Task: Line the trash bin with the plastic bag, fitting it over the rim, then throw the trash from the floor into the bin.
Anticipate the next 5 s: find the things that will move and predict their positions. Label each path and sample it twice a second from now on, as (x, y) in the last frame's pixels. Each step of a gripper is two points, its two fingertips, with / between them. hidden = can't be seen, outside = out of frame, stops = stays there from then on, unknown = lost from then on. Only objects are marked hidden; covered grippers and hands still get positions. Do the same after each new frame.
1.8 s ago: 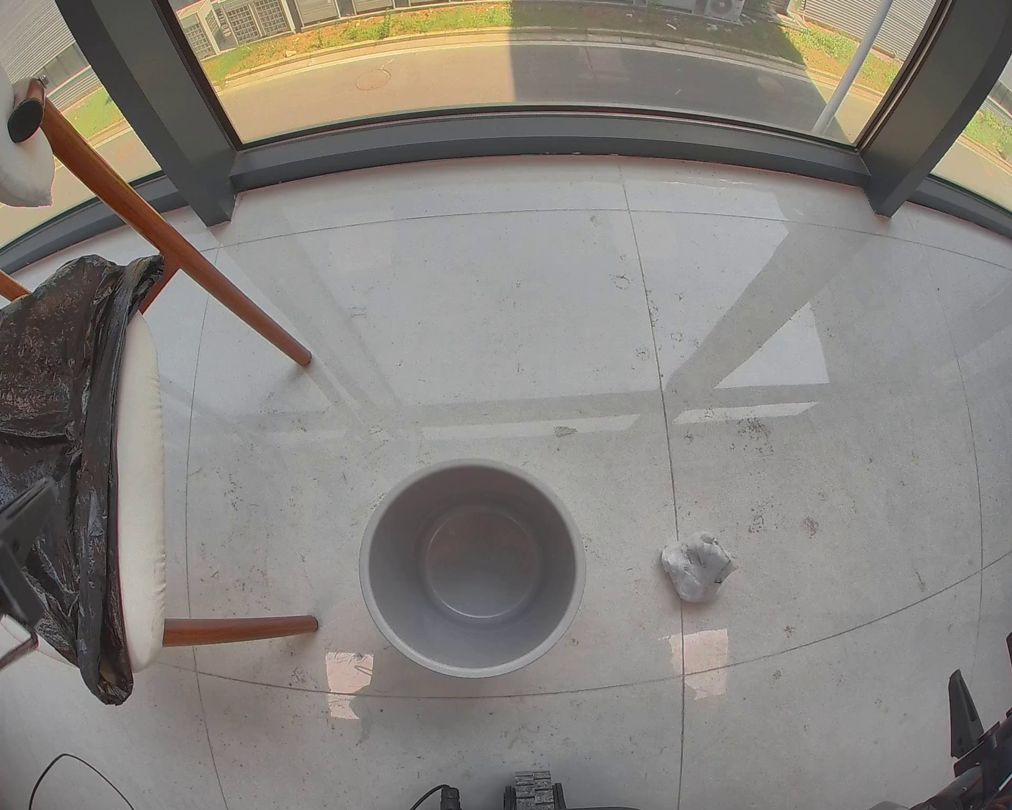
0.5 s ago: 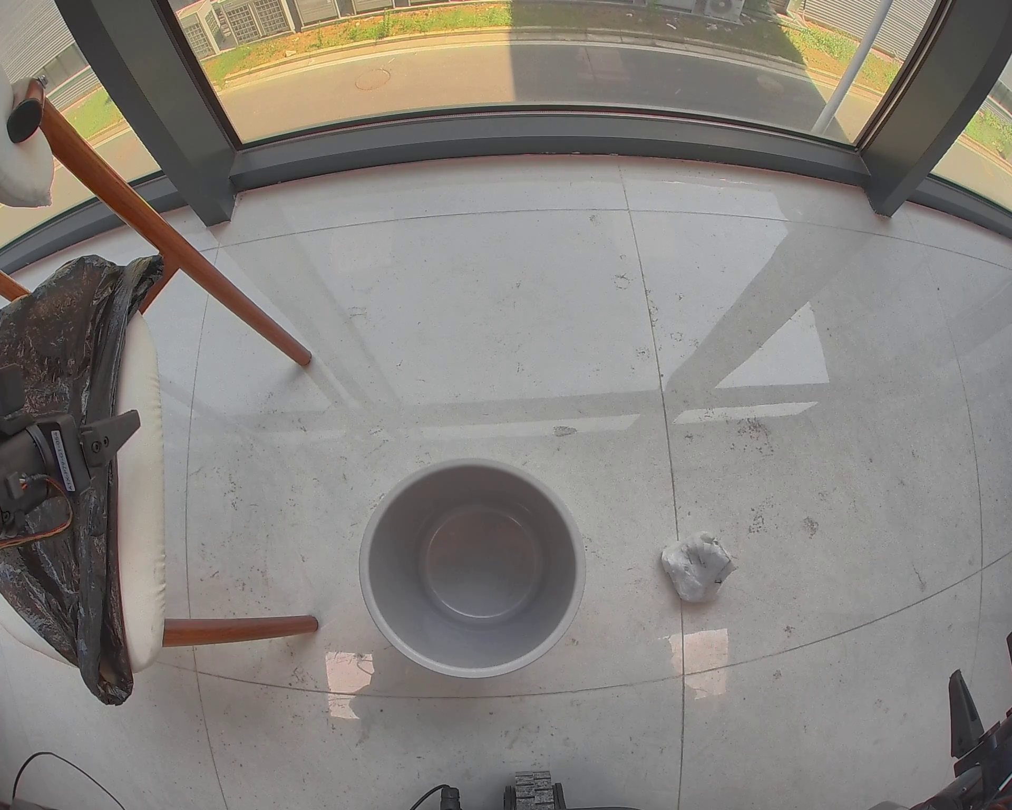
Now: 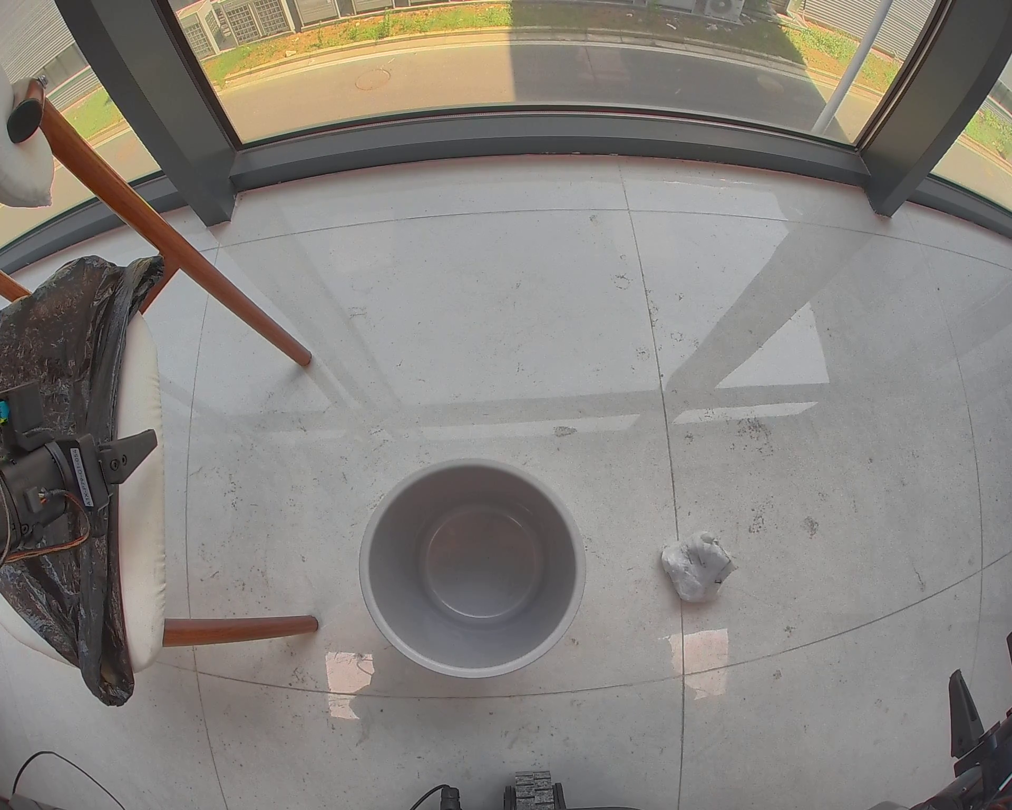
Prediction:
black plastic bag: (63, 456) (62, 449) (62, 440) (89, 441) (108, 455) (162, 455) (326, 503) (435, 541) (469, 545) (470, 550) (457, 533)
robot's left gripper: (81, 444)/(150, 437) (115, 440)/(122, 439) (126, 443)/(132, 443) (147, 476)/(151, 475) (161, 474)/(163, 472) (205, 476)/(205, 474) (304, 610)/(300, 614) (428, 703)/(429, 709) (496, 546)/(498, 545) (506, 512)/(508, 510) (472, 500)/(473, 499)

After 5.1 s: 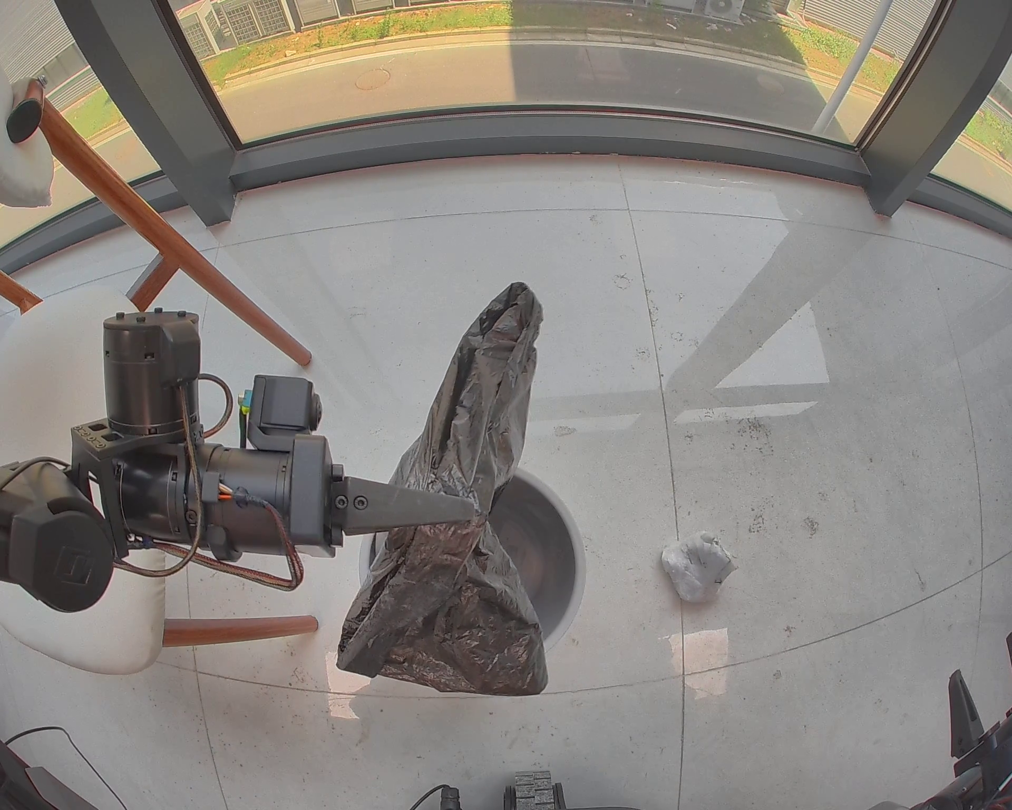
black plastic bag: (454, 528) (477, 562) (452, 575) (457, 569) (463, 562) (460, 561) (459, 562) (454, 562) (452, 558) (448, 561) (443, 561)
robot's left gripper: (468, 507)/(470, 505) (522, 567)/(526, 567) (417, 594)/(424, 595) (451, 594)/(457, 597) (474, 629)/(481, 633) (463, 643)/(470, 647) (466, 648)/(472, 653) (459, 657)/(466, 662) (469, 646)/(476, 650) stops
robot's right gripper: (955, 676)/(1008, 641) (955, 676)/(1008, 641) (955, 676)/(1008, 641) (993, 623)/outside (857, 609)/(873, 592) (597, 515)/(669, 536) (559, 489)/(636, 516) (549, 456)/(626, 488) (538, 465)/(616, 495) (503, 494)/(586, 518) (511, 467)/(592, 494)

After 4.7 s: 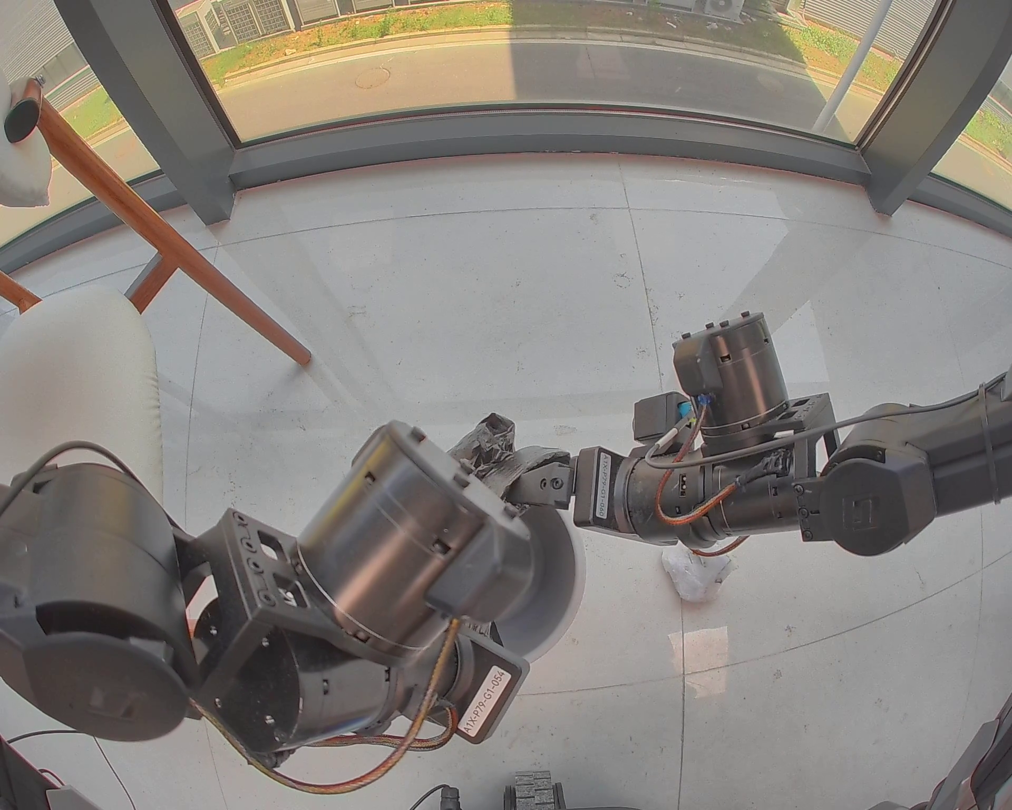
black plastic bag: (446, 563) (440, 560) (435, 557) (467, 561) (499, 564) (521, 566) (522, 566) (522, 566) (520, 559) (518, 552) (515, 548)
robot's left gripper: (473, 637)/(480, 641) (467, 641)/(474, 645) (470, 638)/(477, 642) (475, 630)/(482, 634) (489, 630)/(496, 634) (467, 614)/(578, 669) (456, 560)/(567, 597) (449, 560)/(552, 590) (457, 569)/(554, 595) (495, 579)/(499, 580) (454, 556)/(459, 557)
robot's right gripper: (502, 500)/(584, 522) (513, 449)/(592, 478) (499, 461)/(570, 485) (540, 481)/(544, 482) (622, 526)/(625, 526) (637, 514)/(640, 514) (637, 515)/(640, 515) (634, 512)/(637, 512) (637, 513)/(640, 512) (640, 519)/(644, 518) (643, 494)/(646, 494)

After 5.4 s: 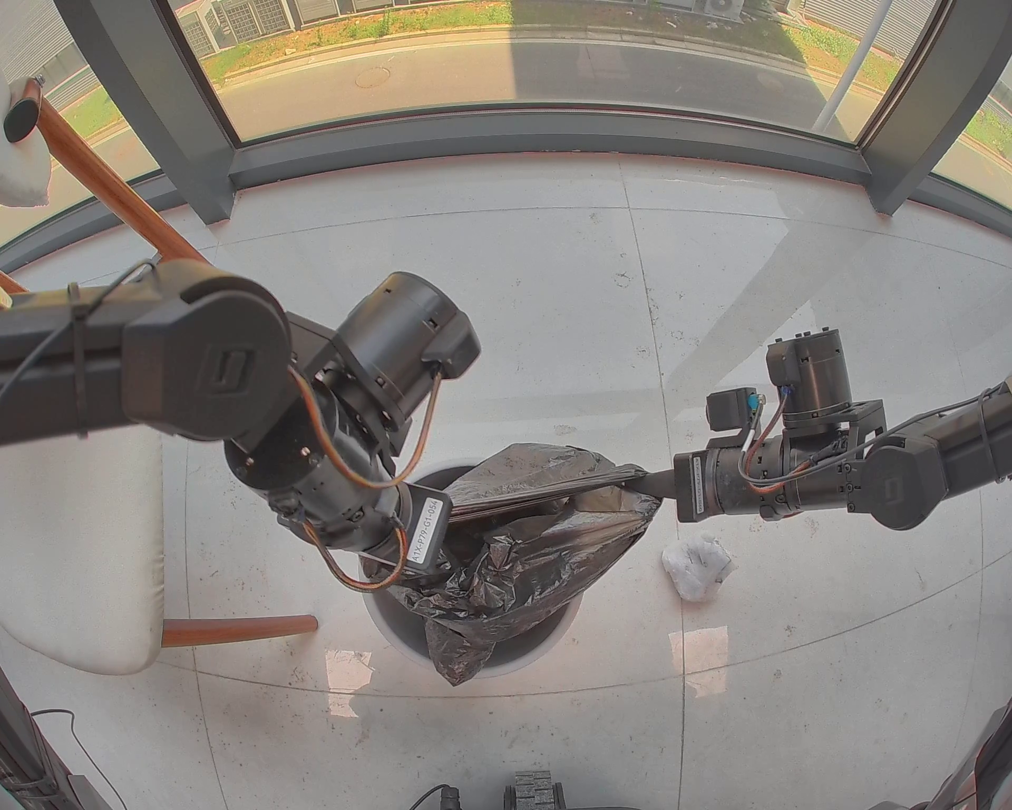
black plastic bag: (511, 549) (495, 559) (488, 569) (486, 579) (492, 589) (488, 586) (482, 581) (485, 583) (490, 585) (495, 588) (487, 576)
robot's left gripper: (388, 539)/(393, 541) (341, 552)/(347, 554) (366, 620)/(372, 622) (409, 645)/(414, 646) (424, 658)/(429, 659) (438, 634)/(443, 635) (429, 614)/(434, 614) (432, 606)/(436, 606) (432, 607)/(437, 607) (430, 606)/(435, 606) (420, 588)/(425, 588)
robot's right gripper: (631, 488)/(634, 488) (629, 523)/(632, 522) (613, 540)/(616, 539) (617, 558)/(620, 557) (641, 565)/(644, 564) (641, 560)/(645, 559) (613, 598)/(676, 577) (559, 631)/(631, 619) (570, 601)/(579, 600) (596, 621)/(600, 621) (617, 623)/(632, 620)

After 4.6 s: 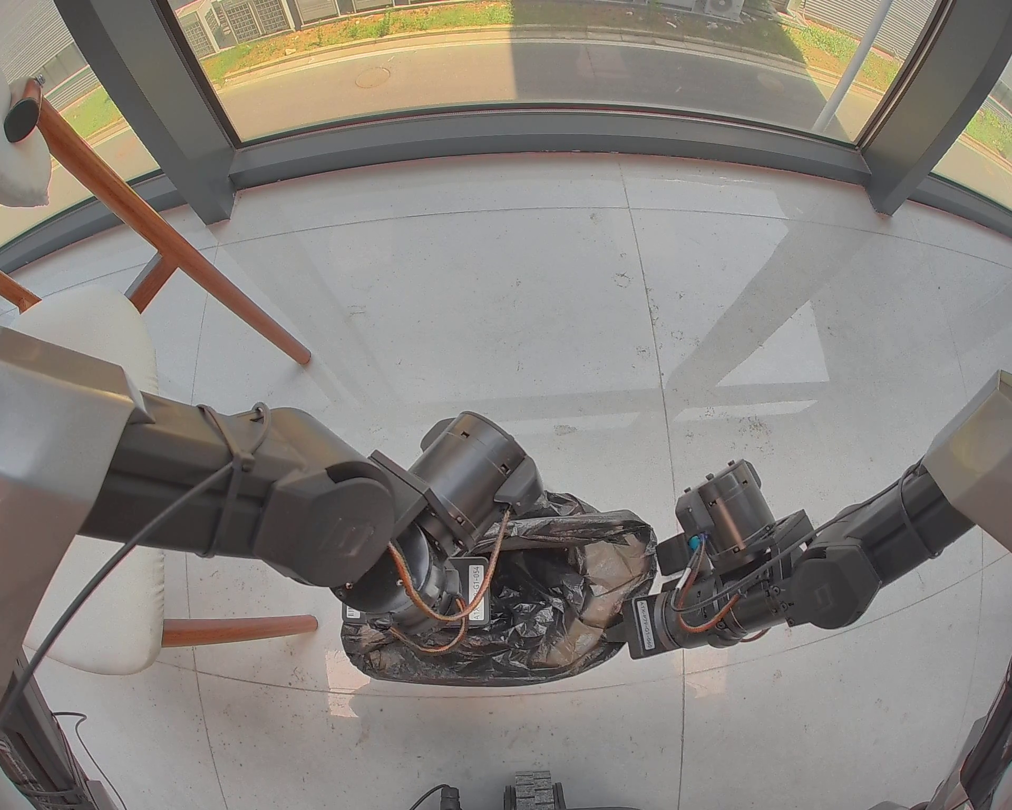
black plastic bag: (496, 589) (484, 572) (471, 555) (469, 552) (469, 538) (468, 520) (468, 501) (469, 480) (470, 460) stops
robot's left gripper: (427, 603)/(432, 603) (414, 572)/(419, 572) (390, 475)/(394, 474) (379, 478)/(410, 474) (322, 514)/(420, 508) (323, 548)/(424, 551) (343, 580)/(443, 560) (422, 602)/(495, 527) (445, 601)/(507, 526) (450, 546)/(465, 525) (433, 582)/(437, 579)
robot's right gripper: (610, 639)/(614, 638) (598, 616)/(647, 606) (611, 583)/(681, 577) (625, 582)/(696, 575) (631, 590)/(701, 582) (634, 590)/(704, 582) (640, 590)/(710, 583) stops

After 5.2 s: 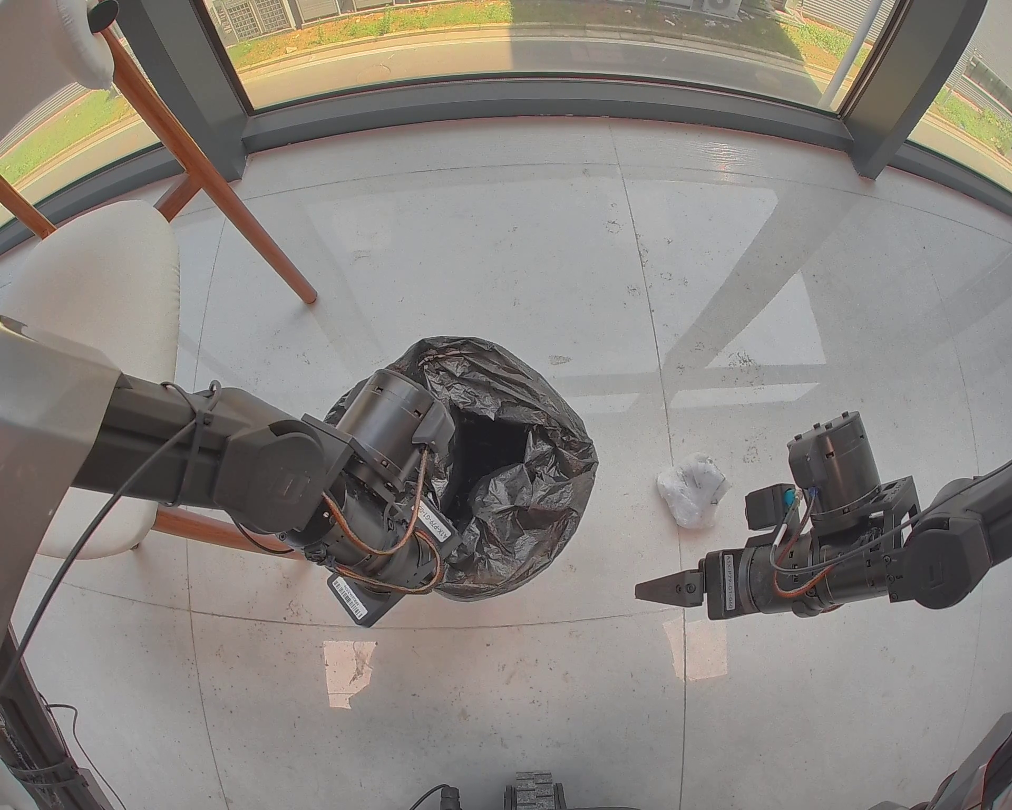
black plastic bag: (462, 467) (464, 472) (464, 469) (463, 465) (463, 465) (463, 465) (467, 466) (469, 469) (470, 471) (470, 484) (471, 528)
robot's left gripper: (427, 586)/(431, 583) (428, 621)/(431, 619) (376, 638)/(450, 579) (341, 569)/(411, 494) (344, 446)/(414, 371) (375, 449)/(412, 360) (389, 487)/(418, 404) (396, 512)/(454, 425) (356, 475)/(436, 397) (337, 488)/(432, 425) (339, 510)/(433, 443)
robot's right gripper: (641, 596)/(711, 589) (645, 598)/(715, 591) (653, 594)/(722, 588) (719, 551)/(781, 554) (730, 520)/(788, 523) (727, 528)/(786, 530) (727, 537)/(785, 538) (730, 539)/(788, 540) (733, 545)/(791, 545) (736, 552)/(794, 551) (735, 558)/(794, 557)

